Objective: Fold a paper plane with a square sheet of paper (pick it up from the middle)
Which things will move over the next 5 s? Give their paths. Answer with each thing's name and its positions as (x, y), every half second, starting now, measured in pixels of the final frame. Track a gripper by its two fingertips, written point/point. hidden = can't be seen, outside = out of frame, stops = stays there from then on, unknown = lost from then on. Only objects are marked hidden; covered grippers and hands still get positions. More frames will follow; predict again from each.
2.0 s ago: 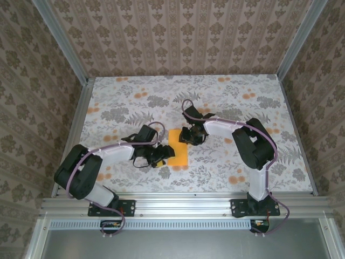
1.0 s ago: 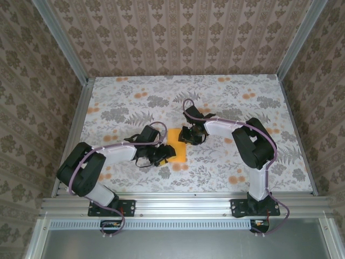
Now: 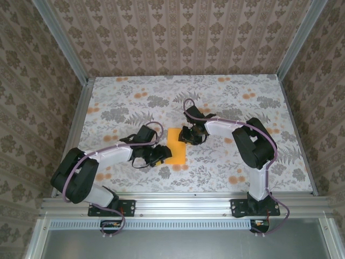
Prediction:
robot's left gripper: (163, 162)/(170, 157) (164, 163)/(171, 158) (167, 160)/(171, 157) (170, 154)/(174, 151) (169, 154)/(173, 151) (169, 153)/(173, 149) (168, 154)/(169, 153) (167, 157)/(168, 156) (169, 155)/(174, 152) (174, 150)/(179, 148) (175, 149)/(180, 145)
robot's right gripper: (181, 142)/(186, 143) (181, 141)/(186, 143) (181, 142)/(186, 143) (181, 141)/(186, 143) (181, 141)/(186, 143) (180, 141)/(185, 143) (180, 141)/(184, 143) (180, 147)/(182, 148) stops

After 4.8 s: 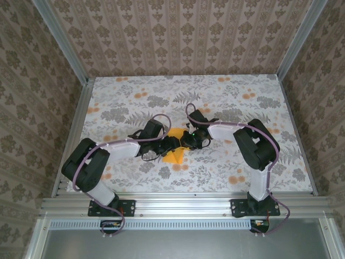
robot's left gripper: (174, 150)/(180, 146) (175, 147)/(179, 144) (175, 147)/(178, 144) (174, 147)/(177, 145) (174, 147)/(177, 145) (174, 147)/(177, 145) (169, 151)/(175, 147) (167, 156)/(170, 154) stops

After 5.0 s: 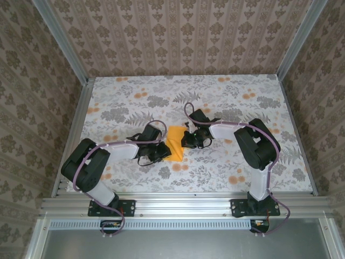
robot's left gripper: (168, 156)/(170, 155) (171, 151)/(173, 150) (176, 147)/(178, 146) (176, 147)/(177, 146) (175, 148)/(176, 147) stops
robot's right gripper: (182, 147)/(182, 147) (182, 147)/(182, 147) (182, 147)/(182, 147) (182, 147)/(183, 147) (182, 147)/(183, 147) (181, 147)/(183, 147) (181, 147)/(183, 147) (181, 146)/(183, 147) (183, 139)/(185, 139) (179, 151)/(180, 151) (179, 158)/(180, 159)

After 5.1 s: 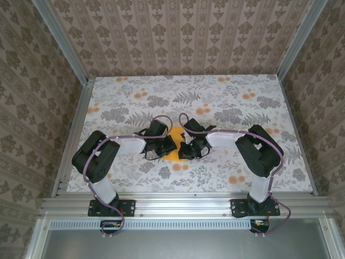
robot's left gripper: (174, 150)/(175, 149) (174, 150)/(175, 149) (174, 150)/(175, 149) (174, 150)/(176, 148) (173, 150)/(175, 149) (173, 151)/(175, 149) (169, 155)/(173, 151) (168, 156)/(170, 156) (168, 157)/(169, 156) (170, 154)/(172, 153) (174, 148)/(175, 148)
robot's right gripper: (180, 159)/(180, 159) (181, 157)/(184, 157) (179, 155)/(183, 156) (180, 151)/(185, 153) (179, 150)/(182, 151) (180, 151)/(181, 151) stops

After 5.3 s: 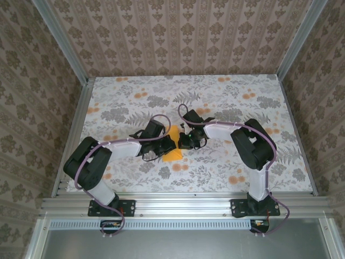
robot's left gripper: (174, 148)/(175, 148) (177, 155)/(177, 154) (178, 155)/(179, 155) (178, 155)/(180, 154) (177, 156)/(178, 155) (178, 156)/(179, 155) (178, 156)/(179, 155) (177, 157)/(177, 157) (177, 157)/(177, 157) (175, 156)/(176, 156) (165, 158)/(166, 157)

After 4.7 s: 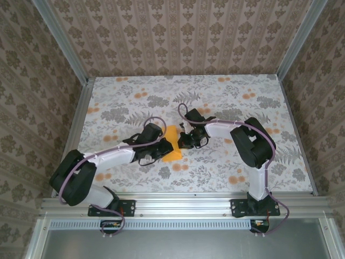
robot's left gripper: (170, 151)/(172, 150) (165, 158)/(165, 157) (165, 158)/(165, 158) (165, 158)/(165, 158) (165, 158)/(165, 158) (171, 144)/(171, 144) (168, 147)/(168, 147) stops
robot's right gripper: (179, 148)/(179, 148) (178, 149)/(178, 149) (178, 148)/(179, 148) (178, 148)/(178, 148) (177, 147)/(178, 147) (177, 147)/(178, 147) (177, 147)/(178, 147) (177, 147)/(178, 147) (176, 140)/(178, 140) (174, 153)/(175, 153) (177, 155)/(178, 155)

